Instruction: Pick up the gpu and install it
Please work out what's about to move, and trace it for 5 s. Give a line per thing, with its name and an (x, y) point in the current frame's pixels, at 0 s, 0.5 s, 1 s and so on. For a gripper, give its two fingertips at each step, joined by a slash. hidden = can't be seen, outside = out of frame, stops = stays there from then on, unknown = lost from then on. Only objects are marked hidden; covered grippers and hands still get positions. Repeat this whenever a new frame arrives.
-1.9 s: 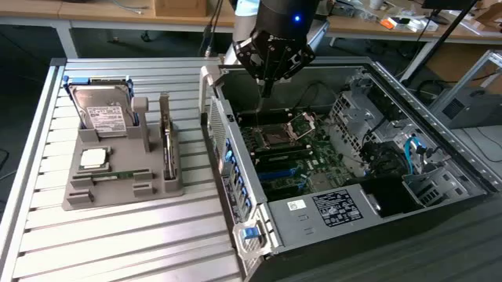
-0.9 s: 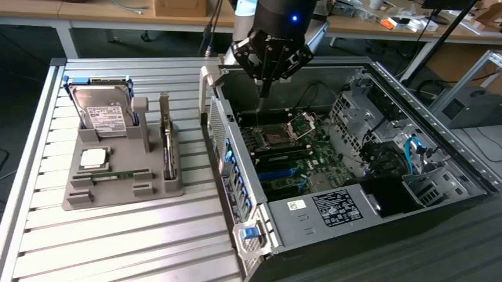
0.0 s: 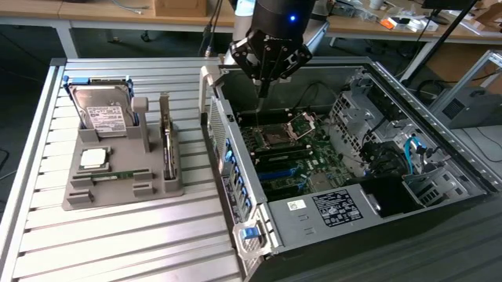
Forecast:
gripper: (261, 93)/(261, 93) (260, 93)/(260, 93) (259, 93)/(259, 93) (258, 93)/(258, 93) (256, 93)/(256, 93) (255, 93)/(255, 93) (254, 93)/(254, 93) (253, 94)/(253, 94) stops

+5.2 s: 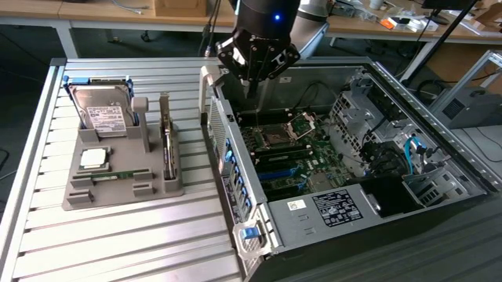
gripper: (249, 94)/(249, 94) (248, 94)/(248, 94) (248, 94)/(247, 94) (247, 94)/(247, 94) (246, 94)/(246, 94) (245, 94)/(244, 94) (243, 94)/(243, 94) (242, 94)/(242, 94) stops

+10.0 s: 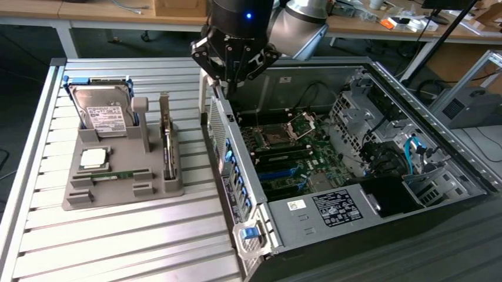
gripper: (229, 95)/(229, 95) (228, 95)/(228, 95) (227, 95)/(227, 95) (225, 95)/(225, 95) (223, 95)/(223, 95) (221, 95)/(221, 95) (220, 95)/(219, 95) (218, 95)/(218, 95) (216, 96)/(216, 96) stops

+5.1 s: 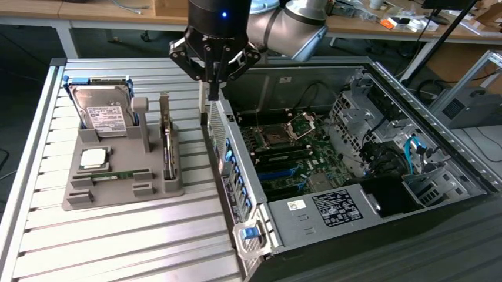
gripper: (213, 96)/(213, 96) (211, 96)/(211, 96) (208, 96)/(208, 96) (205, 96)/(205, 96) (203, 96)/(203, 96) (200, 96)/(200, 96) (198, 97)/(198, 97) (195, 97)/(195, 97) (193, 97)/(193, 97) stops

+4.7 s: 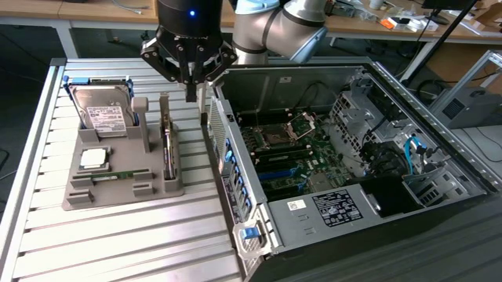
gripper: (191, 97)/(191, 97) (190, 97)/(190, 97) (190, 97)/(190, 97) (189, 97)/(189, 97) (188, 97)/(188, 97) (187, 97)/(186, 97) (185, 97)/(185, 97) (183, 97)/(183, 97) (181, 98)/(181, 98) (177, 98)/(177, 98) (173, 98)/(173, 98)

